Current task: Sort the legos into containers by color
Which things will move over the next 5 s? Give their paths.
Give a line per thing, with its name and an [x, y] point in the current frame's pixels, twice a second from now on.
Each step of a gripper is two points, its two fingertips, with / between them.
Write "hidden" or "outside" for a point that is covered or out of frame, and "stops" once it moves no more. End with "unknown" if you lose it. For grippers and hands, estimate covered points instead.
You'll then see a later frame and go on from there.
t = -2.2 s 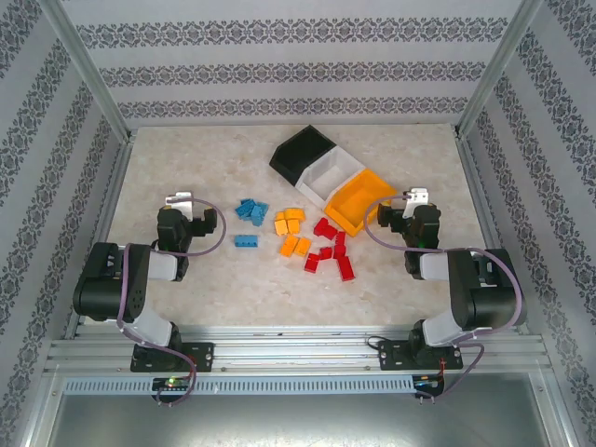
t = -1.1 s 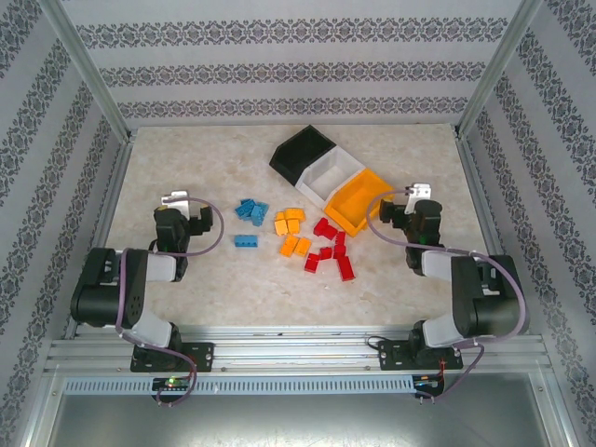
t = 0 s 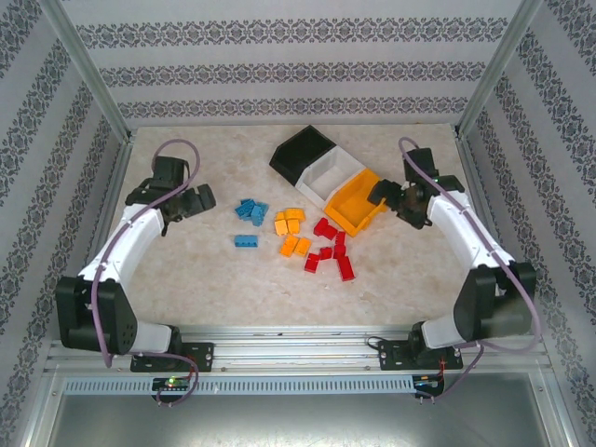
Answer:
long red lego brick: [346, 268] [346, 268] [346, 268] [346, 267] [352, 255] [364, 215] [361, 203] [359, 205] hidden hidden hidden
robot's left gripper: [174, 211]/[206, 200] [202, 224]/[233, 215] [211, 249]/[241, 236] [215, 245]/[245, 232] [216, 242]/[246, 230] [215, 238]/[245, 226] [217, 241]/[248, 230] [226, 233]/[255, 226] [231, 235]/[259, 229] [227, 240]/[256, 233] [228, 240]/[257, 233]
robot's right gripper: [376, 200]/[404, 217] [349, 257]/[375, 260] [339, 272]/[359, 271] [338, 271]/[352, 270] [346, 261]/[355, 260] [361, 207]/[369, 210] [354, 200]/[364, 204] [354, 195]/[372, 202] [333, 247]/[353, 249] [332, 247]/[346, 249] [344, 255]/[356, 257]

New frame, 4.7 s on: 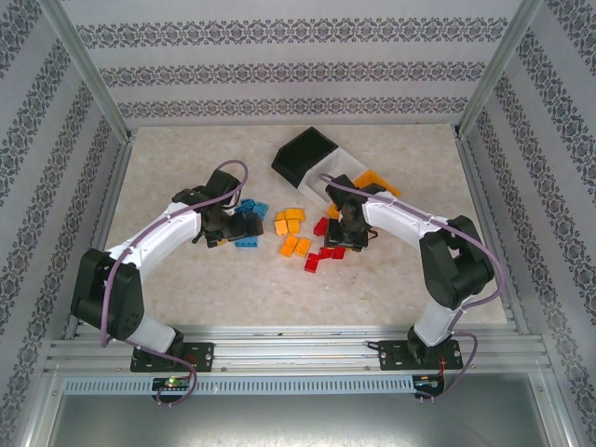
red lego brick: [338, 251] [355, 256] [359, 209] [360, 212] [361, 216] stops
long blue lego brick: [246, 241] [246, 241] [246, 241] [246, 241] [246, 241] [246, 241] [253, 233] [271, 213] [289, 193] [316, 183] [335, 182]
robot's left gripper: [227, 240]/[256, 233] [229, 240]/[257, 233] [231, 240]/[259, 233] [230, 242]/[259, 238] [228, 247]/[257, 244] [228, 248]/[257, 249] [234, 244]/[259, 246] [238, 242]/[257, 244] [263, 198]/[282, 195] [318, 188]/[334, 180] [327, 189]/[348, 179]
robot's right gripper: [332, 247]/[346, 249] [349, 255]/[359, 256] [358, 204]/[367, 207] [359, 203]/[368, 205] [355, 202]/[372, 206] [353, 200]/[372, 205] [353, 208]/[374, 214] [352, 213]/[372, 219] [359, 225]/[379, 231] [370, 232]/[390, 240] [373, 238]/[394, 246]

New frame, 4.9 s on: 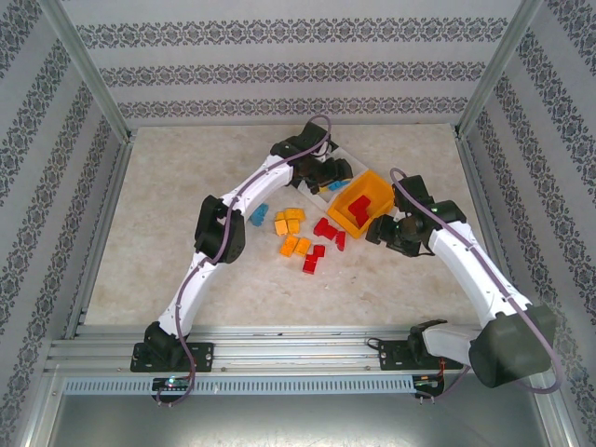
narrow red lego brick: [341, 240] [341, 240] [341, 241] [342, 241] [343, 241] [363, 210] [356, 208] [347, 212] stops
robot's left gripper: [329, 187]/[347, 178] [323, 191]/[346, 181] [269, 200]/[299, 199] [238, 228]/[268, 227] [233, 229]/[263, 226] [242, 231]/[271, 230] [266, 251]/[294, 255] [289, 255]/[312, 261] [296, 262]/[316, 268] [301, 265]/[319, 272] [306, 266]/[315, 270]
robot's right gripper: [373, 238]/[393, 246] [371, 239]/[392, 247] [339, 251]/[358, 255] [333, 242]/[348, 244] [338, 241]/[345, 242] [360, 208]/[367, 211] [357, 203]/[368, 207] [364, 199]/[381, 205] [372, 234]/[389, 240] stops

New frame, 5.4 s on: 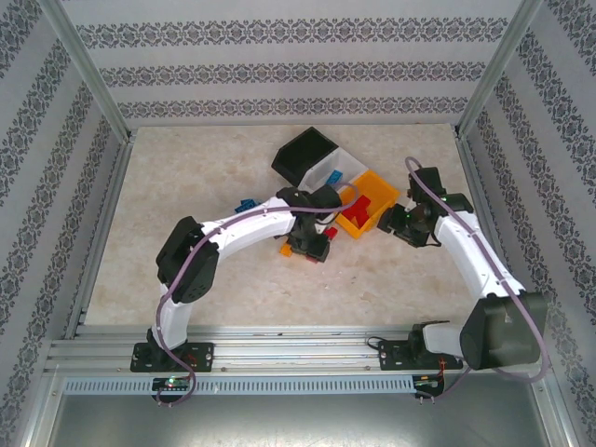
stepped red lego brick: [313, 253] hidden [356, 214] [357, 215] [357, 215] [357, 215] hidden hidden hidden [357, 215] hidden
long orange lego brick: [289, 246] [289, 246] [289, 246] [289, 246] [289, 246] [289, 246] hidden hidden hidden [235, 202] [237, 187]
robot's left gripper: [309, 255]/[318, 259] [355, 204]/[364, 207] [347, 204]/[365, 207] [271, 244]/[292, 252] [274, 258]/[294, 264] [280, 249]/[299, 256] [284, 247]/[296, 252] [272, 258]/[281, 261] [241, 235]/[251, 236] [231, 217]/[242, 215] [234, 203]/[245, 201]
robot's right gripper: [384, 228]/[400, 237] [392, 237]/[409, 247] [388, 241]/[404, 251] [359, 238]/[376, 245] [348, 237]/[365, 243] [351, 236]/[368, 242] [352, 236]/[369, 242] [342, 234]/[360, 240] [301, 231]/[321, 232] [297, 240]/[316, 240] [298, 245]/[315, 245]

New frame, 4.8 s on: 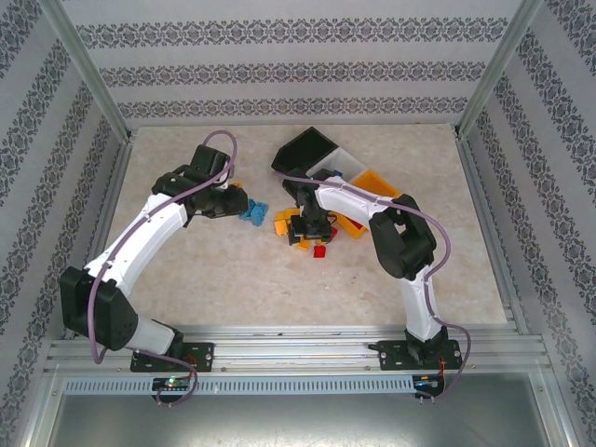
long orange lego brick: [235, 190] [240, 181] [254, 174] [282, 155] [304, 137] [312, 155] stops
orange lego brick: [304, 241] [306, 239] hidden hidden hidden hidden hidden hidden hidden [304, 152] [296, 164]
robot's left gripper: [232, 207]/[243, 205] [238, 197]/[248, 195] [251, 192]/[261, 190] [289, 169]/[296, 165] [303, 148]/[310, 142] [304, 166]/[316, 158] [290, 148]/[309, 137] [230, 219]/[260, 210] [205, 264]/[237, 253] [195, 270]/[228, 260] [189, 273]/[222, 264]
robot's right gripper: [298, 245]/[316, 244] [300, 244]/[312, 244] [310, 237]/[318, 238] [340, 236]/[346, 238] [353, 248]/[360, 251] [358, 248]/[365, 251] [347, 217]/[353, 220] [315, 156]/[321, 159] [300, 146]/[306, 149] [300, 149]/[307, 153] [299, 148]/[311, 155]

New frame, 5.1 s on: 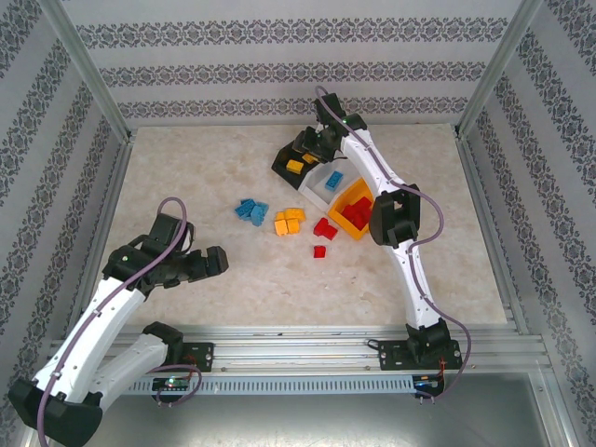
blue lego brick: [257, 216] [257, 216] [257, 216] [257, 216] [257, 216] [257, 216] [257, 216] [268, 203] [312, 164] [344, 162] [344, 181]
robot's left gripper: [188, 273]/[222, 264] [186, 262]/[221, 255] [210, 245]/[242, 240] [231, 211]/[252, 212] [247, 208]/[265, 212] [248, 210]/[262, 213] [253, 212]/[261, 214] [262, 202]/[268, 203] [305, 157]/[310, 154] [336, 159]/[340, 156] [333, 167]/[342, 161]
robot's right gripper: [299, 149]/[312, 156] [306, 130]/[320, 138] [317, 187]/[334, 191] [323, 220]/[340, 225] [341, 221]/[358, 227] [343, 219]/[359, 226] [343, 221]/[360, 227] [349, 219]/[366, 226] [371, 222]/[387, 231] [378, 229]/[394, 239] [380, 232]/[396, 242]

